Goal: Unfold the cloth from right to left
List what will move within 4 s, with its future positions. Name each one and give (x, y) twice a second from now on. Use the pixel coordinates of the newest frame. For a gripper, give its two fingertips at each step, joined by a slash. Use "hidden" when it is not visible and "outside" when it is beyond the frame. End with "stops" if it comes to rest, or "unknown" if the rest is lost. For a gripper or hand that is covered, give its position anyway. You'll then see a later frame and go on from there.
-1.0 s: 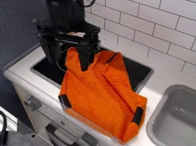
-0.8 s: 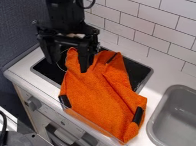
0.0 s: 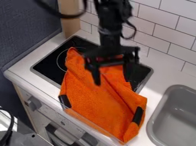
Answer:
orange cloth: (102, 93) (102, 93) (101, 93) (108, 95) (114, 98) (121, 100) (123, 101) (124, 101) (125, 102)
black robot gripper: (98, 85)/(128, 82) (106, 92)/(132, 90) (115, 97)/(128, 96) (133, 95)/(144, 95) (152, 94)/(160, 94) (171, 92)/(175, 92) (160, 81)/(171, 83) (143, 68)/(161, 71) (125, 55)/(152, 60)

